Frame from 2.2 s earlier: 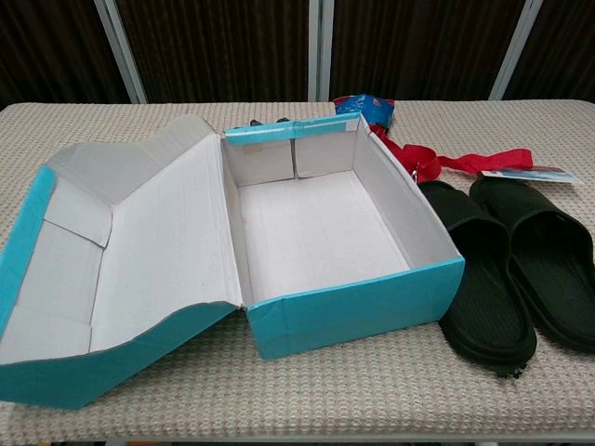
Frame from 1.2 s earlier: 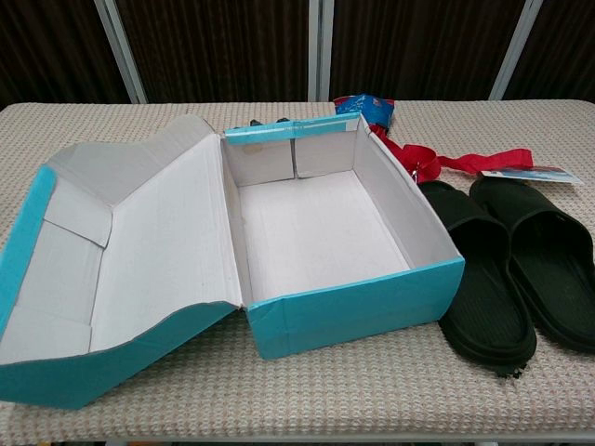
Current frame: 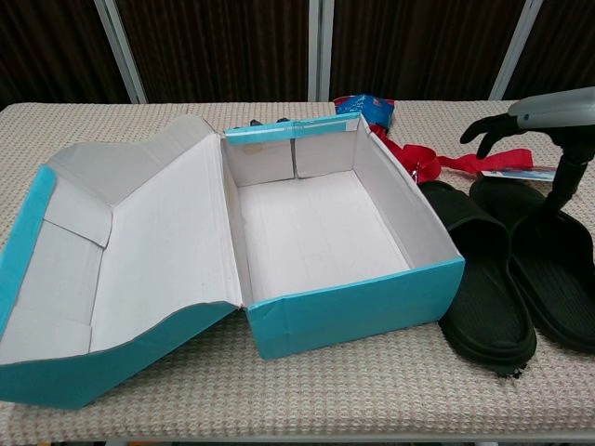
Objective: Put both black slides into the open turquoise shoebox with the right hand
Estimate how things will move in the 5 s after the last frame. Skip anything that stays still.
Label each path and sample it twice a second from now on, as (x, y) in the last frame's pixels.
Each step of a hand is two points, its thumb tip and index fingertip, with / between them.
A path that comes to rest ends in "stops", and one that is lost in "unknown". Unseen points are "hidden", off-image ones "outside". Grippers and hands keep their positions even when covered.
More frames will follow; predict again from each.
black slide sandal: (475, 272) (475, 272) (475, 272) (475, 271) (475, 265) (488, 225) (505, 144) (399, 100) (305, 120) (268, 155) (256, 185)
right robot hand: (538, 220)/(462, 141) (504, 230)/(429, 167) (485, 231)/(417, 176) (476, 231)/(416, 183) (473, 221)/(420, 182) (494, 174)/(443, 136) (526, 82)/(473, 37) (430, 46)/(383, 0) (335, 77)/(307, 25) (293, 118)/(276, 67) (278, 145)/(256, 98)

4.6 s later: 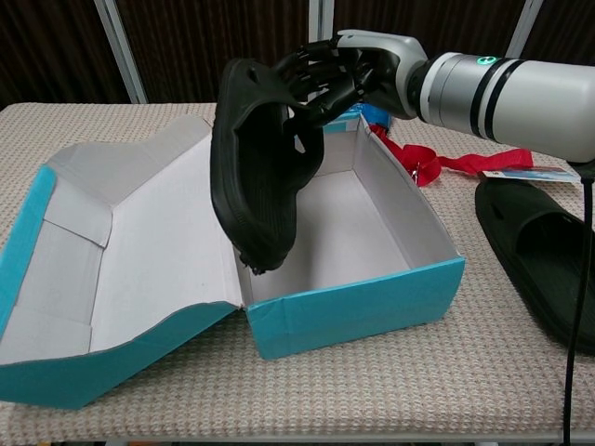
black slide sandal: (262, 162) (254, 190) (253, 197) (254, 197) (260, 199) (265, 209) (270, 217) (273, 222) stops
right robot hand: (288, 125)/(271, 75) (275, 150)/(252, 103) (271, 162)/(248, 117) (274, 169)/(249, 126) (287, 179)/(252, 134) (294, 186)/(256, 140) (300, 192)/(260, 145) (300, 199)/(262, 132) (304, 187)/(266, 100) (335, 129)/(296, 35) (451, 122)/(398, 40)

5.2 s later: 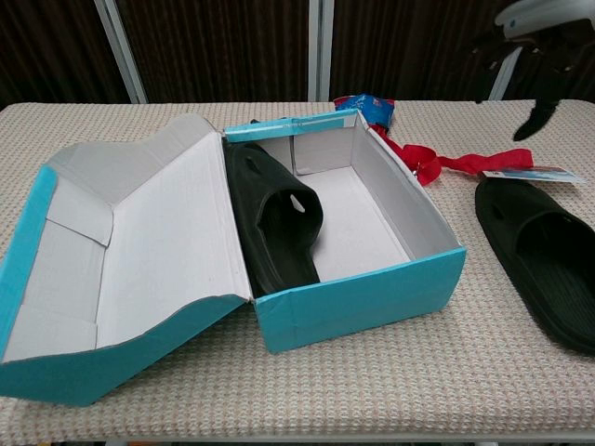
black slide sandal: (549, 263) (549, 263) (549, 263) (549, 263) (549, 263) (549, 263) (550, 262) (547, 243) (536, 201) (471, 153) (391, 132)
right robot hand: (516, 138)/(455, 66) (569, 176)/(502, 113) (554, 203)/(494, 141) (551, 219)/(487, 153) (552, 224)/(481, 168) (553, 225)/(484, 180) (552, 222)/(490, 183) (551, 202)/(496, 162) (549, 157)/(498, 107) (500, 103)/(452, 48) (420, 87)/(372, 37)

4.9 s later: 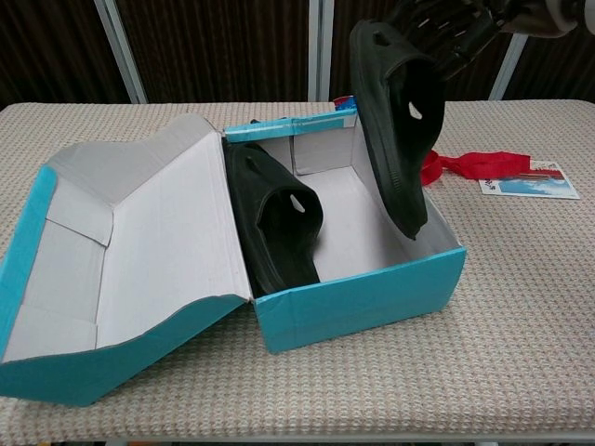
black slide sandal: (398, 123) (362, 167) (353, 166) (355, 179) (354, 198) (355, 203) (354, 201) (351, 200) (351, 200) (352, 203) (348, 205)
right robot hand: (430, 79)/(383, 26) (377, 121)/(328, 80) (370, 118)/(320, 81) (364, 134)/(315, 98) (360, 154)/(311, 119) (368, 158)/(314, 125) (364, 156)/(311, 90) (339, 121)/(278, 33) (348, 171)/(295, 92) (352, 183)/(302, 106) (378, 137)/(316, 34)

